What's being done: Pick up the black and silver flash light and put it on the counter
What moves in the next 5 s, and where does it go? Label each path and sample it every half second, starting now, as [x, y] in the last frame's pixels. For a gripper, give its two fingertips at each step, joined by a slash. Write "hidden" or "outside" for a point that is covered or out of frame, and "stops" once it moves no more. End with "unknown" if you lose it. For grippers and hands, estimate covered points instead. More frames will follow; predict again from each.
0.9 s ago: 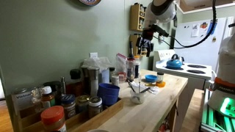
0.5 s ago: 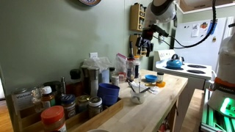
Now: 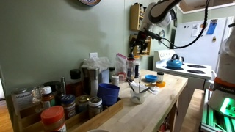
black and silver flashlight: [131, 51] [131, 51] [132, 50] [138, 44] [155, 49] [158, 52] [156, 58] [154, 64] [152, 70] stops
gripper: [140, 54]/[132, 52] [134, 55]/[128, 55] [133, 54]/[129, 55] [138, 47]/[135, 47] [157, 52]/[153, 52] [160, 54]/[156, 54] [159, 60]/[155, 60] [156, 65]/[152, 64] [154, 72]/[151, 71] [154, 67]/[151, 66] [154, 67]/[151, 66]

